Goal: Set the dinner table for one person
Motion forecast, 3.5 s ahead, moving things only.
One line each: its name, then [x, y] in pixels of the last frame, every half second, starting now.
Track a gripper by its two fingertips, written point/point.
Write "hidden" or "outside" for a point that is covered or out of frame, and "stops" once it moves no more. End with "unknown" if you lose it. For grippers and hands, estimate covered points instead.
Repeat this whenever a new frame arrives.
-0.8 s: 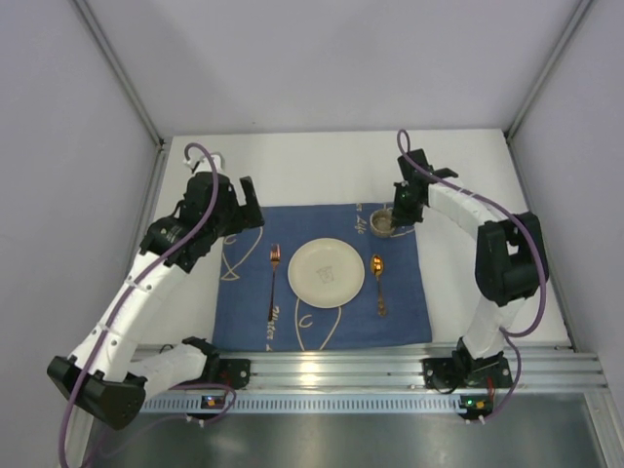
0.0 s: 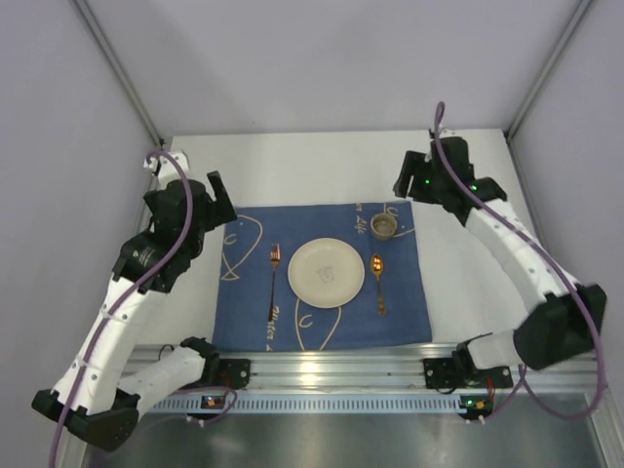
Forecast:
robot's left gripper: [185, 212]/[225, 200] [200, 260]/[232, 256] [199, 234]/[230, 228] [205, 228]/[236, 224] stops
robot's right gripper: [395, 187]/[419, 191] [412, 217]/[448, 217] [414, 237]/[450, 238] [414, 237]/[449, 240] [428, 258]/[462, 255] [432, 224]/[466, 222] [429, 222]/[462, 219] [433, 219]/[466, 216]

